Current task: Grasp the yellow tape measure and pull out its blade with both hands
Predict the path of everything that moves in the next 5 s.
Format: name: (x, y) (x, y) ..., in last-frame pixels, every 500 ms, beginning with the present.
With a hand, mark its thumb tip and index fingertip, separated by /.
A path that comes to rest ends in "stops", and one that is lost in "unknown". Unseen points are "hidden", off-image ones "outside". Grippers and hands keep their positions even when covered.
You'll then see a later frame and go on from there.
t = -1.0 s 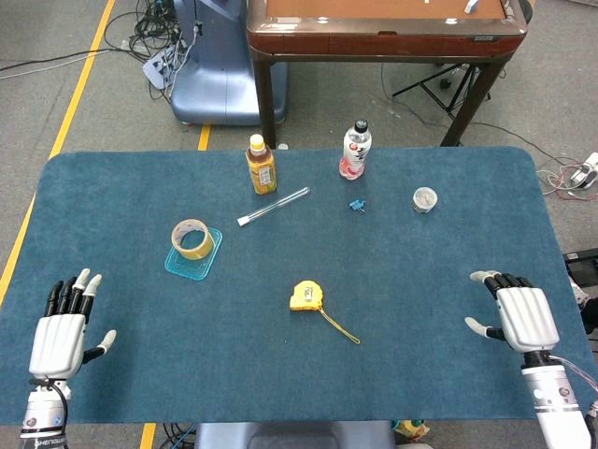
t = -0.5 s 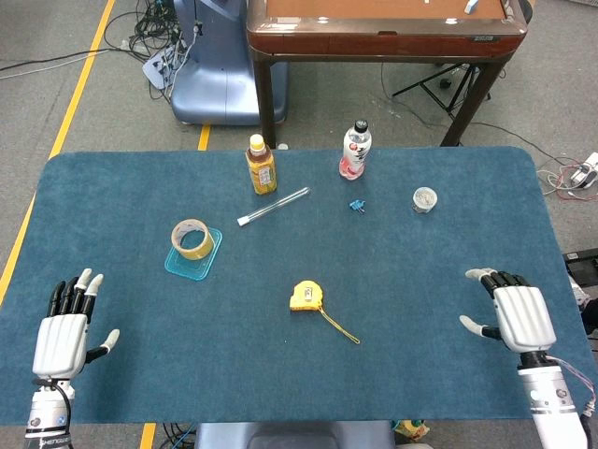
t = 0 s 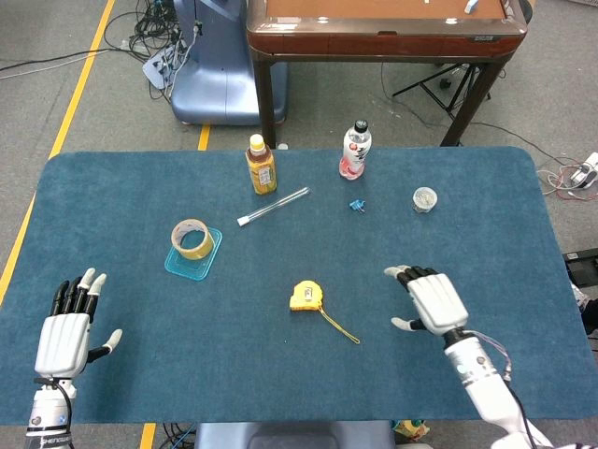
yellow tape measure: (306, 297) (306, 297) (306, 297) (301, 294) (287, 288) (265, 277) (252, 276) (245, 277) stops
left hand: (120, 331)/(104, 275) (117, 332)/(100, 277) (114, 332)/(97, 276) (124, 327)/(107, 270) (150, 313)/(134, 255) (189, 302)/(174, 243) (216, 299)/(202, 241) (227, 295)/(210, 238) (230, 292)/(211, 236) (229, 290)/(209, 234) (226, 288)/(205, 233)
right hand: (392, 320)/(385, 271) (329, 314)/(314, 269) (312, 315)/(297, 273) (303, 312)/(290, 272) (289, 305)/(279, 268) (266, 293)/(259, 256) (253, 292)/(248, 254) (246, 292)/(242, 256) (240, 294)/(237, 257) stops

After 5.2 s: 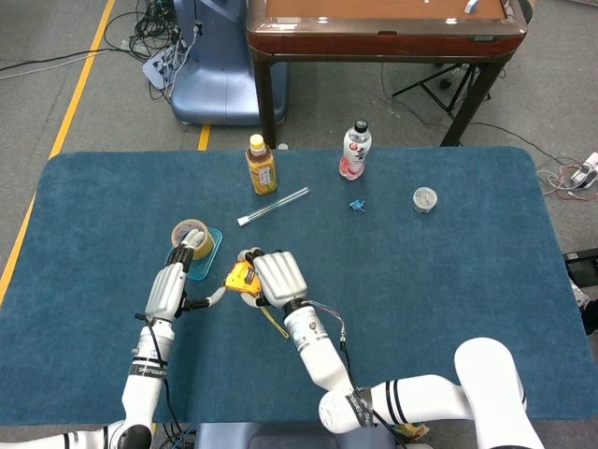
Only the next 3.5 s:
yellow tape measure: (243, 279) (246, 280) (247, 280) (248, 280) (250, 279) (255, 277) (272, 276) (302, 278)
left hand: (224, 287)/(203, 233) (219, 284)/(196, 230) (212, 280)/(187, 228) (204, 277)/(183, 232) (200, 273)/(196, 257) (197, 273)/(197, 267) (189, 275)/(188, 270) (174, 272)/(173, 267)
right hand: (242, 295)/(239, 258) (245, 296)/(242, 259) (246, 297)/(243, 259) (247, 296)/(245, 260) (249, 295)/(246, 259) (253, 293)/(250, 257) (271, 291)/(267, 255) (301, 293)/(296, 257)

